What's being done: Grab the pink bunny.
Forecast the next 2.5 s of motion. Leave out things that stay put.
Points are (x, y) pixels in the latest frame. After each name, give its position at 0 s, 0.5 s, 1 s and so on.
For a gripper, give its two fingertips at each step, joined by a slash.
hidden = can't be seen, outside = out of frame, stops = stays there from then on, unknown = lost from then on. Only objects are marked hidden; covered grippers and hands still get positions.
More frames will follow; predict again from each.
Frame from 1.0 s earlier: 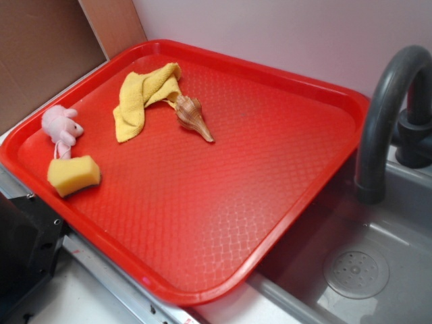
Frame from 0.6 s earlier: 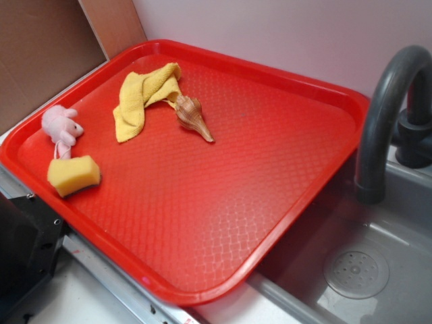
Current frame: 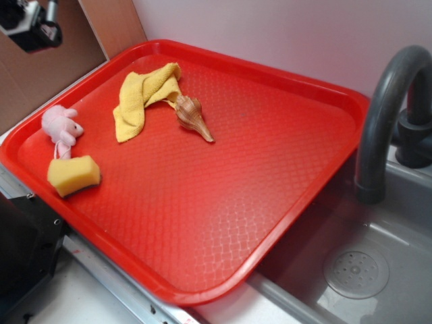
pink plush bunny: (61, 129) (61, 129) (61, 129) (57, 126) (41, 113) (26, 43)
black robot gripper: (0, 73)/(32, 51) (14, 106)/(56, 89) (33, 131)/(72, 119) (43, 136)/(75, 127) (28, 122)/(57, 113) (10, 59)/(48, 50)

